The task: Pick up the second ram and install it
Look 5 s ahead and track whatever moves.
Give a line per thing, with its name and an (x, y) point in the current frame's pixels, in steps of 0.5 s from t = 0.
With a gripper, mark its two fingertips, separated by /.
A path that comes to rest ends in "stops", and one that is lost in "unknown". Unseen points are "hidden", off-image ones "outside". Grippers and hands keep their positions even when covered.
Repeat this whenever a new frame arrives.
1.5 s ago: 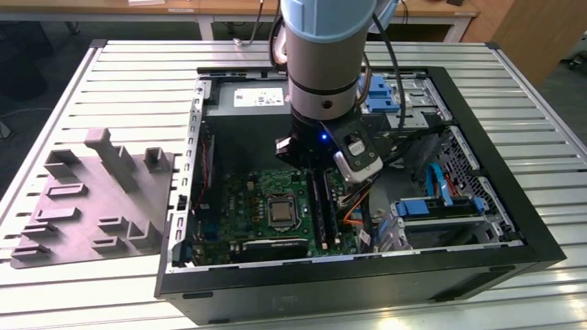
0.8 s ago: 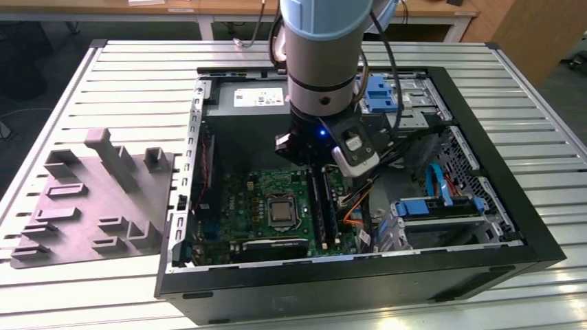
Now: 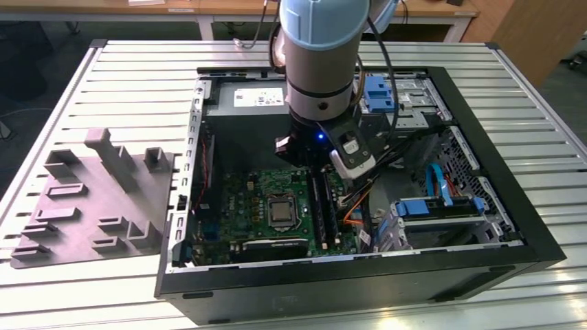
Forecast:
gripper: (317, 177)/(317, 177) (317, 177)/(317, 177) (317, 178)/(317, 178) (317, 179)/(317, 179) (317, 179)/(317, 179) (317, 179)/(317, 179) (317, 177)/(317, 177) (318, 176)/(317, 176) (318, 181)/(318, 181) (320, 190)/(320, 190) (322, 200)/(321, 200)

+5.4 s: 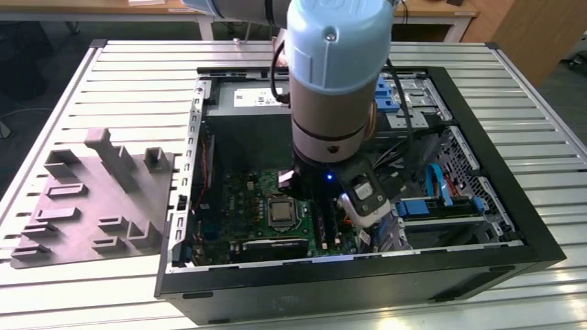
gripper: (323, 208)/(323, 208) (324, 218)/(324, 218) (325, 221)/(325, 221) (325, 223)/(324, 223) (324, 223)/(324, 223) (324, 224)/(324, 224) (324, 224)/(324, 224) (324, 223)/(324, 223) (326, 217)/(326, 217) (326, 216)/(326, 216) (325, 211)/(325, 211)

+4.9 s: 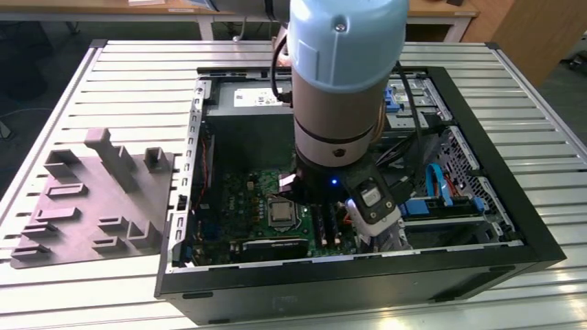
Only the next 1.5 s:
gripper: (326, 213)/(325, 213) (324, 202)/(324, 202) (323, 198)/(323, 198) (324, 196)/(323, 196)

